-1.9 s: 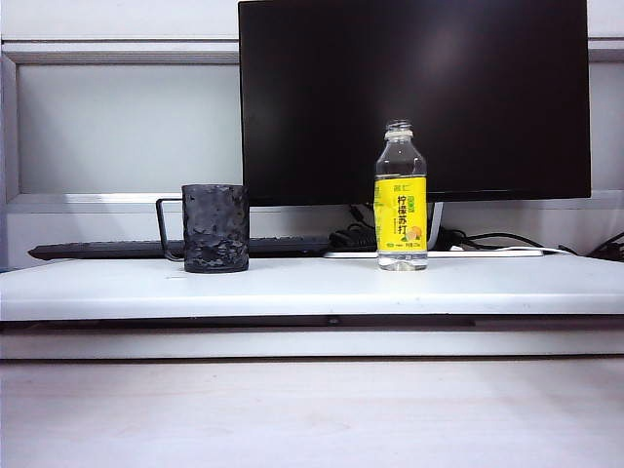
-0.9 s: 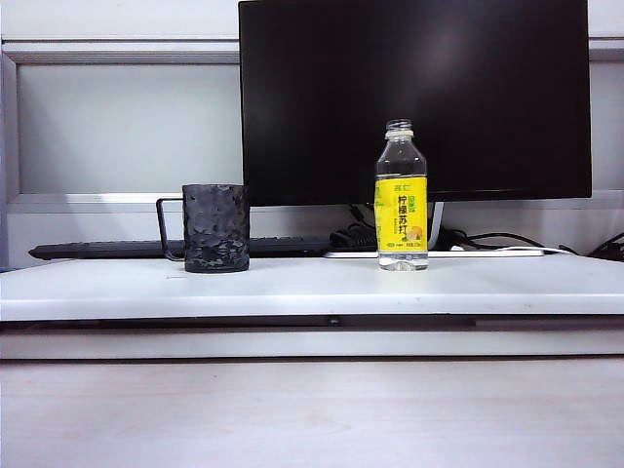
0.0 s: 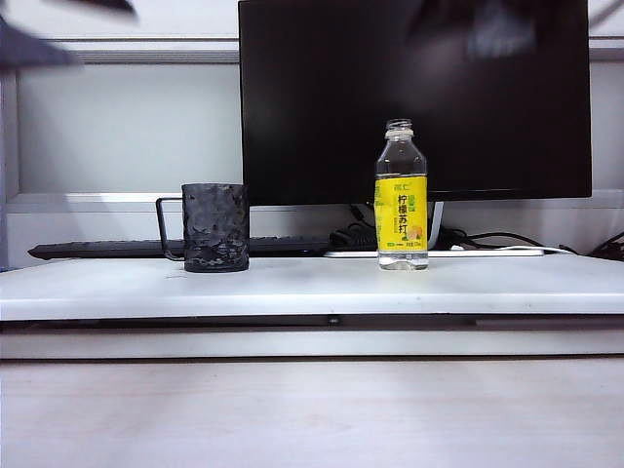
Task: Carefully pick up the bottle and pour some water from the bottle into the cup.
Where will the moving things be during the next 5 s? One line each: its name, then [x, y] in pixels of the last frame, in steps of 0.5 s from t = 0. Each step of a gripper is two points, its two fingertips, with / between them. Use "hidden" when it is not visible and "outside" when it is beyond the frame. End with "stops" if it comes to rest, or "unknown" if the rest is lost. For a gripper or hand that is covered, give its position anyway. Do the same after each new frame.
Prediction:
clear bottle with yellow label: [401, 198] [401, 198] [401, 198] [401, 198] [396, 198] [399, 128] [373, 107] [344, 114] [302, 124] [294, 152] [287, 163]
robot's left gripper: [84, 72]/[139, 26] [127, 111]/[182, 73] [138, 152]/[194, 122] [140, 150]/[196, 120] [141, 147]/[196, 117] [142, 128]/[197, 97] [140, 128]/[195, 98] [151, 61]/[206, 32] [153, 144]/[210, 121] [143, 158]/[203, 141] [156, 169]/[216, 150]
robot's right gripper: [402, 46]/[462, 59] [378, 175]/[433, 175] [367, 186]/[422, 184] [366, 214]/[419, 211] [379, 213]/[405, 211] [386, 127]/[409, 128] [368, 129]/[383, 125] [339, 115]/[351, 108] [302, 140]/[311, 128] [297, 166]/[302, 150] [288, 173]/[292, 157]

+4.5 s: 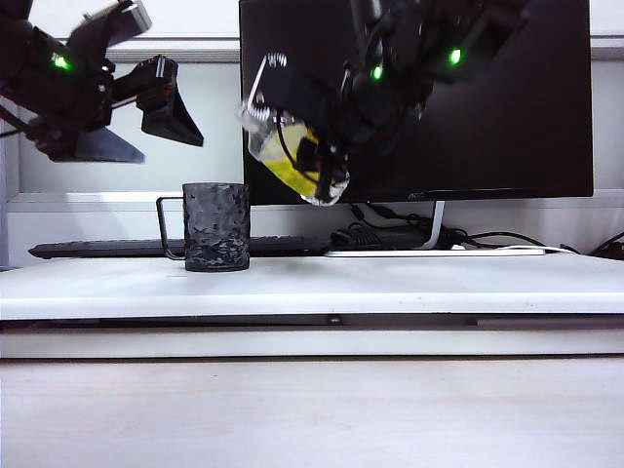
clear bottle with yellow label: [293, 153] [287, 163] [283, 165] [277, 161] [273, 158] [274, 155] [275, 147] [285, 143] [286, 144] [282, 147] [280, 147]
robot's left gripper: [146, 160]/[205, 143] [155, 168]/[215, 150] [156, 158]/[216, 140] [163, 157]/[221, 138] [150, 160]/[212, 144] [149, 160]/[211, 145] [149, 160]/[211, 145] [151, 163]/[213, 148] [169, 162]/[230, 144] [166, 160]/[228, 147] [160, 160]/[223, 149]
robot's right gripper: [297, 168]/[302, 152] [287, 175]/[291, 159] [286, 181]/[286, 163] [275, 175]/[275, 157] [269, 167]/[268, 150] [272, 161]/[270, 144] [273, 157]/[271, 139] [280, 152]/[277, 134] [281, 162]/[278, 144] [278, 158]/[275, 141] [275, 159]/[273, 142]

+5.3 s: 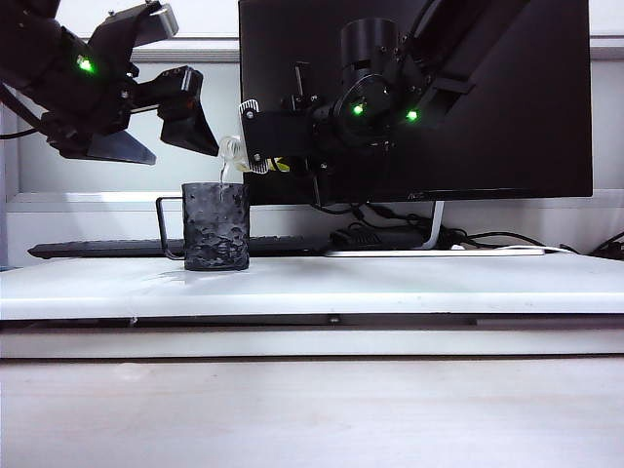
clear bottle with yellow label: [279, 147] [279, 147] [279, 146] [279, 146] [279, 144] [280, 125] [303, 60] [375, 2] [420, 23] [430, 98] [427, 165]
robot's left gripper: [155, 160]/[219, 151] [148, 160]/[213, 153] [148, 160]/[213, 153] [148, 160]/[213, 153] [148, 160]/[213, 153] [148, 156]/[212, 151] [102, 53]/[173, 51] outside outside outside outside
robot's right gripper: [275, 159]/[272, 142] [275, 159]/[272, 142] [275, 159]/[272, 142] [275, 159]/[272, 142] [275, 158]/[272, 140] [275, 142]/[280, 126] [295, 61]/[309, 50] outside outside [429, 123]/[450, 119] [423, 183]/[444, 182]

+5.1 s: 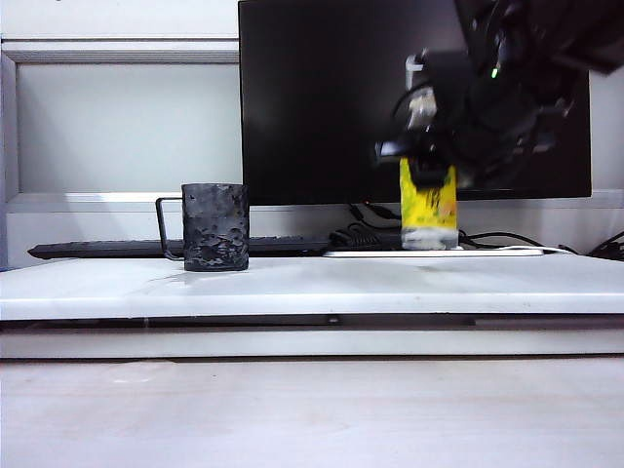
clear bottle with yellow label: [427, 173] [402, 199] [403, 198] [412, 196] stops
robot's right gripper: [421, 189]/[442, 188] [396, 212]/[416, 212] [381, 201]/[430, 200] [386, 122]/[454, 122] [413, 5]/[487, 16] outside [595, 12]/outside [617, 156]/[622, 156] outside outside outside

